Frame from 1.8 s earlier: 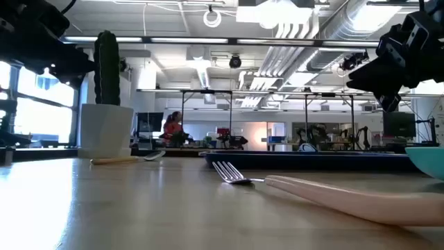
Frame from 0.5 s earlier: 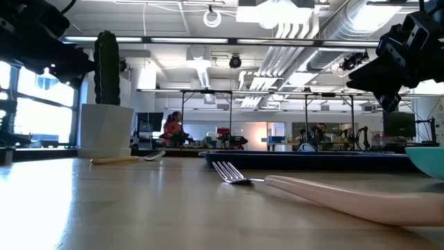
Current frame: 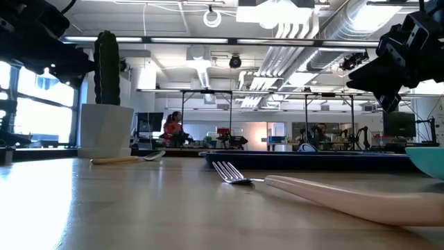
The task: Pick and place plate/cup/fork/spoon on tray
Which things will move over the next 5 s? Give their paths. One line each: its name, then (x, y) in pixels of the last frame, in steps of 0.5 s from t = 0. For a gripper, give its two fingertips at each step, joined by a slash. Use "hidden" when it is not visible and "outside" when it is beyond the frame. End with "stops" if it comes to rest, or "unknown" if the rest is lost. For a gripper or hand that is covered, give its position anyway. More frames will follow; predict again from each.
robot's left gripper: (96, 66)/(88, 59) (96, 66)/(88, 59) (96, 66)/(88, 59) (96, 66)/(88, 59) (97, 66)/(89, 60) (99, 65)/(92, 58) (101, 55)/(94, 48) (102, 56)/(95, 48) (102, 56)/(95, 48) (104, 58)/(98, 50) (104, 58)/(98, 51)
robot's right gripper: (350, 77)/(348, 84) (350, 77)/(348, 84) (350, 77)/(348, 84) (349, 76)/(347, 83) (344, 39)/(342, 48) outside (316, 0)/(319, 10) (326, 8)/(334, 16) (369, 36)/(384, 41) (400, 79)/(419, 82) (405, 123)/(425, 124)

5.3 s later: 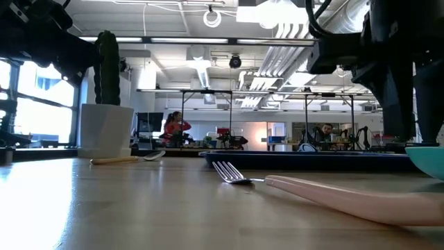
teal plate: (434, 162) (434, 162) (434, 162) (424, 139) (396, 117) (350, 93) (302, 81) (291, 87) (303, 122) (308, 139) (309, 145)
robot's left gripper: (104, 59)/(98, 51) (104, 59)/(98, 52) (104, 60)/(98, 52) (104, 61)/(98, 53) (104, 61)/(98, 53) (107, 63)/(102, 56) (109, 64)/(105, 57) (112, 67)/(110, 59) stops
robot's right gripper: (410, 143)/(431, 143) (424, 173)/outside (440, 176)/(442, 176) (410, 143)/(410, 143) (337, 97)/(337, 97) (288, 59)/(288, 59) (276, 73)/(276, 73) (277, 89)/(277, 89) (285, 130)/(285, 130) (278, 146)/(278, 146) (276, 150)/(276, 150)

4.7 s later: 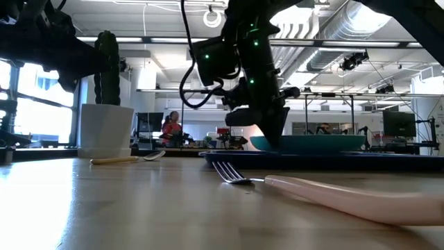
robot's left gripper: (112, 67)/(110, 59) (112, 67)/(110, 59) (112, 67)/(110, 59) (112, 67)/(110, 59) (112, 66)/(110, 58) (112, 66)/(110, 58) (112, 50)/(110, 40) (112, 28)/(111, 19) (124, 19)/(125, 12) (147, 21)/(149, 15) (142, 59)/(151, 51)
robot's right gripper: (275, 148)/(275, 148) (275, 151)/(275, 151) (275, 153)/(275, 153) (273, 154)/(277, 152) (278, 153)/(283, 151) (271, 148)/(275, 146) (252, 113)/(257, 113) (229, 63)/(235, 64) (245, 43)/(250, 44) (260, 15)/(264, 16) (270, 4)/(273, 5)

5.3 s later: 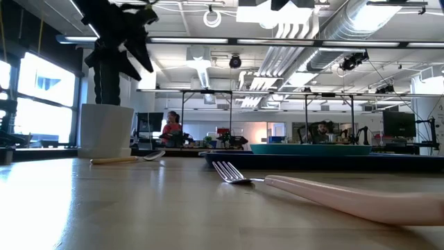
spoon with yellow handle: (128, 158) (128, 158) (128, 158) (128, 158) (128, 158) (128, 158) (136, 153) (168, 128) (201, 102) (205, 87) (213, 86)
robot's left gripper: (142, 80)/(152, 73) (130, 111)/(142, 108) (118, 136)/(131, 136) (113, 149)/(125, 151) (115, 159)/(126, 162) (117, 164)/(122, 165) (120, 160)/(124, 160) (152, 136)/(156, 135) (200, 106)/(203, 103) (208, 82)/(211, 79) (209, 93)/(213, 91)
robot's right gripper: (273, 11)/(276, 12) (277, 20)/(279, 20) (277, 20)/(279, 20) (276, 20)/(278, 20) (276, 20)/(278, 20) (276, 20)/(278, 20) (276, 20)/(278, 20) (276, 20)/(278, 20) (276, 20)/(279, 20) (276, 20)/(279, 21) (281, 28)/(285, 29)

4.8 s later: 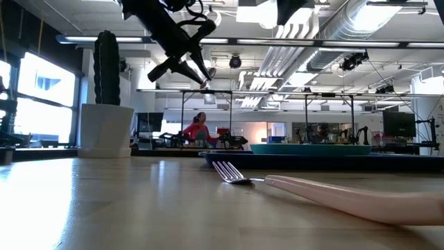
spoon with yellow handle: (207, 78) (221, 97) (221, 130) (220, 140) (219, 151) (219, 153) (220, 154) stops
robot's left gripper: (207, 83)/(210, 81) (220, 102)/(224, 99) (221, 129)/(225, 127) (221, 149)/(225, 147) (220, 156)/(224, 154) (219, 157)/(225, 154) (218, 158)/(226, 154) (226, 155)/(234, 150) (234, 139)/(241, 133) (233, 54)/(237, 46) outside
robot's right gripper: (279, 25)/(282, 26) (282, 30)/(286, 31) (286, 34)/(289, 35) (286, 35)/(290, 35) (286, 35)/(290, 35) (286, 35)/(290, 35) (286, 35)/(290, 35) (286, 35)/(290, 35) (284, 35)/(287, 36) (274, 26)/(277, 29) outside/(272, 1)

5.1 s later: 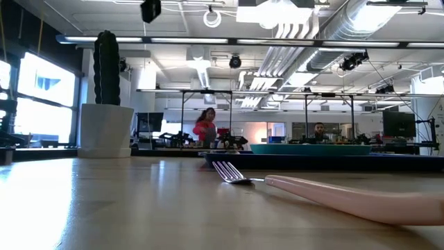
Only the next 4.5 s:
fork with pink handle: (340, 197) (340, 197) (340, 197) (340, 197) (340, 197) (340, 197) (315, 190) (284, 181) (253, 162) (220, 128)
robot's right gripper: outside outside outside/(276, 2) (291, 34)/(312, 46) (289, 106)/(314, 110) (289, 188)/(314, 180) (297, 215)/(312, 209) (286, 200)/(292, 198) (231, 163)/(237, 164) (205, 121)/(209, 121)

